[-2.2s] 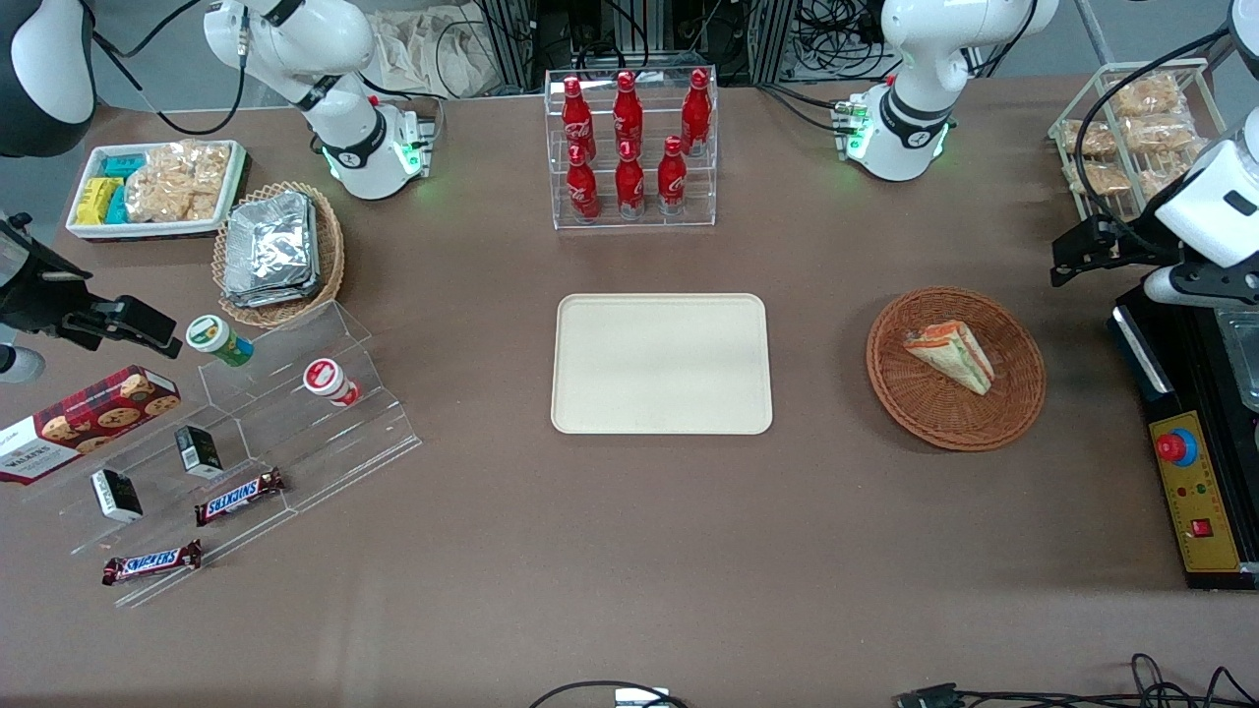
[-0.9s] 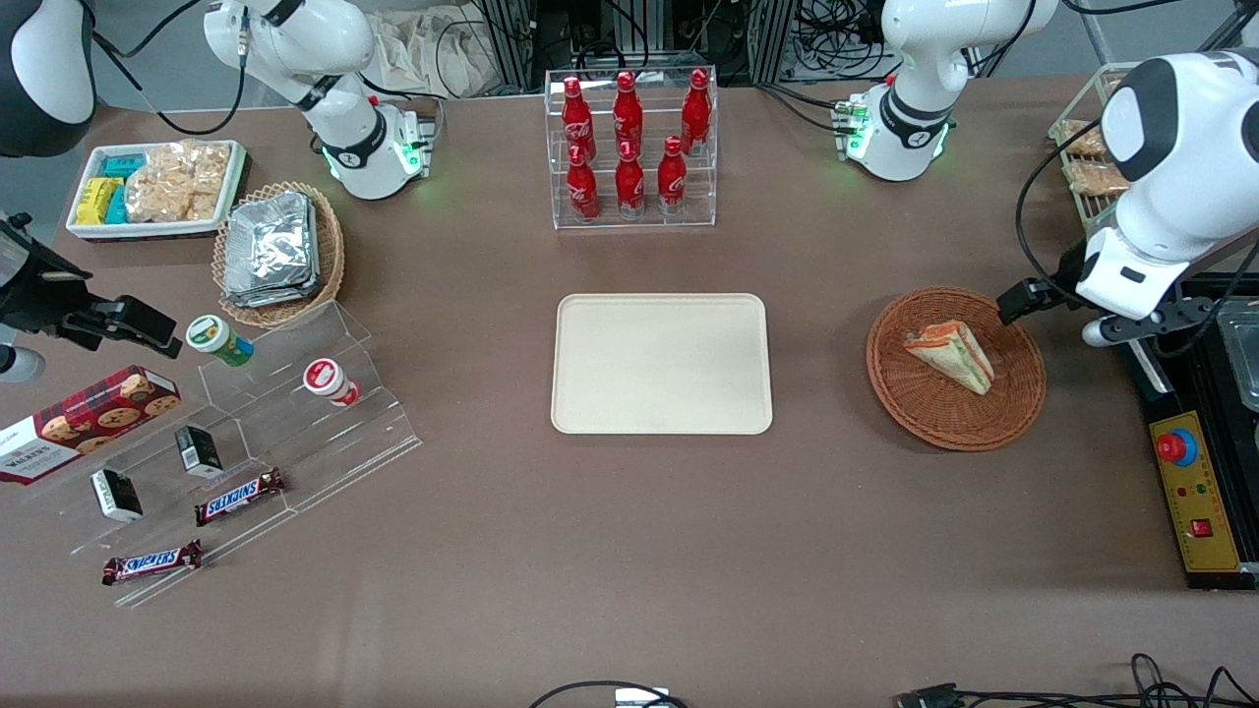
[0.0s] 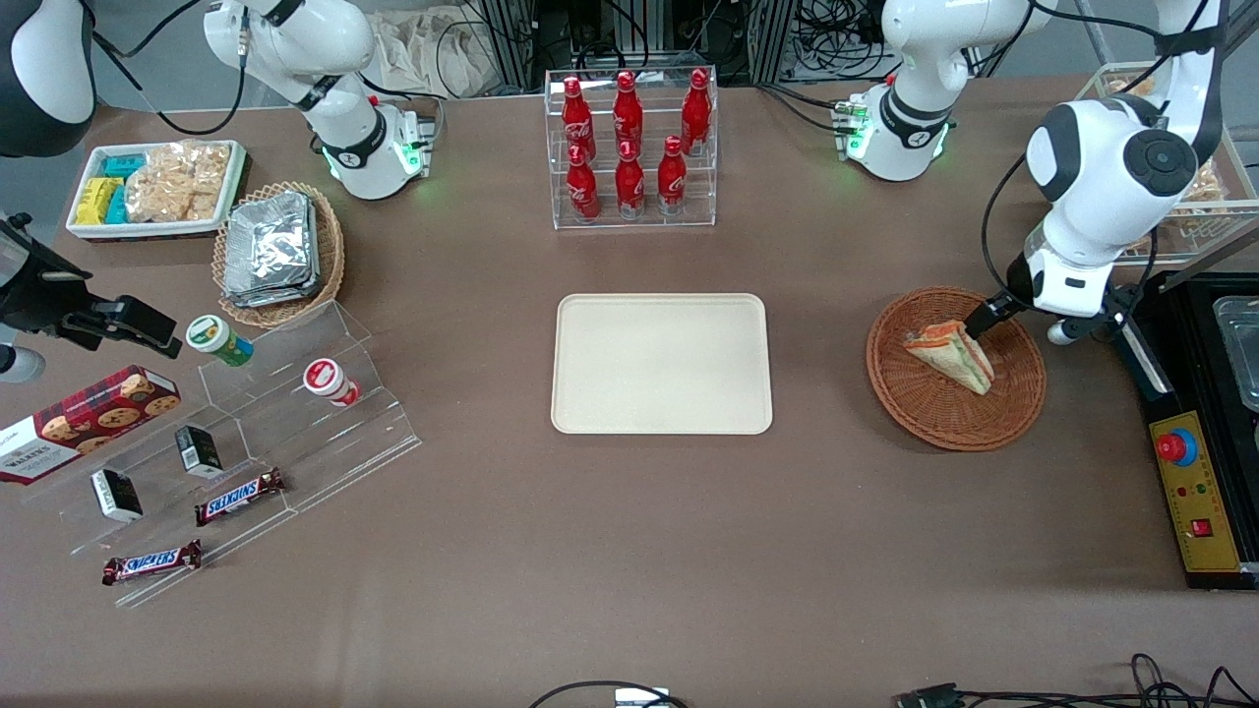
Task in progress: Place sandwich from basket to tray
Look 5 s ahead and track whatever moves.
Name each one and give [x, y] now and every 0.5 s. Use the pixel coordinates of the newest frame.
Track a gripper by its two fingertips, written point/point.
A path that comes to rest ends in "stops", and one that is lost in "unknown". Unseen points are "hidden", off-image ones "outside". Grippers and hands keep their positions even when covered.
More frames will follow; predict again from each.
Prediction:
wrapped triangular sandwich: [952, 354] [952, 354] [952, 354] [952, 354] [952, 354] [951, 352] [948, 348] [946, 351] [897, 359] [829, 369] [766, 374]
gripper: [972, 334]/[1016, 308] [960, 351]/[999, 323] [946, 358]/[981, 329] [942, 357]/[975, 327] [939, 359]/[966, 335] [938, 355]/[950, 346] [942, 336]/[950, 332] [948, 333]/[958, 333] [895, 334]/[905, 335] [820, 345]/[829, 347] [760, 348]/[770, 350]

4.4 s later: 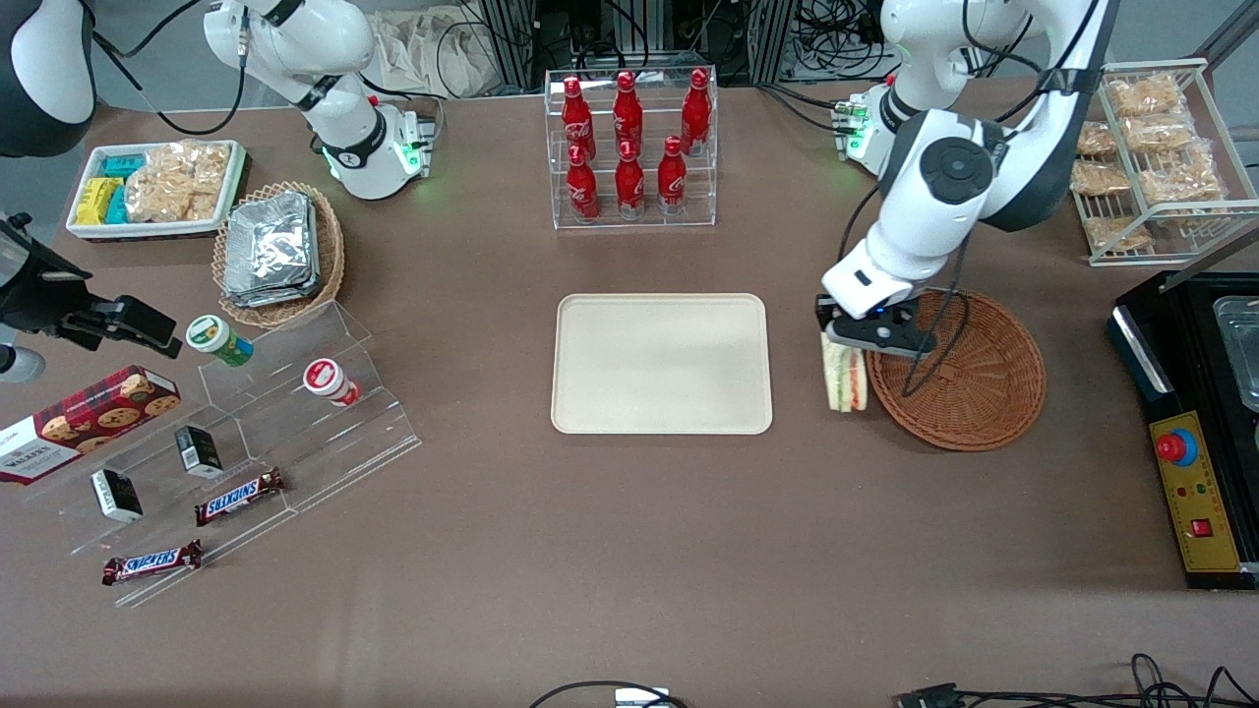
wrapped triangular sandwich: [844, 368] [780, 373] [737, 374] [725, 372] stops
gripper: [839, 344]/[849, 346] [775, 347]/[785, 349] [730, 347]/[741, 351] [720, 348]/[730, 351] [713, 354]/[727, 357] [700, 352]/[737, 359] [694, 358]/[746, 367] [748, 405]/[809, 402] [842, 431]/[907, 416] [868, 434]/[933, 416] [912, 421]/[982, 408]

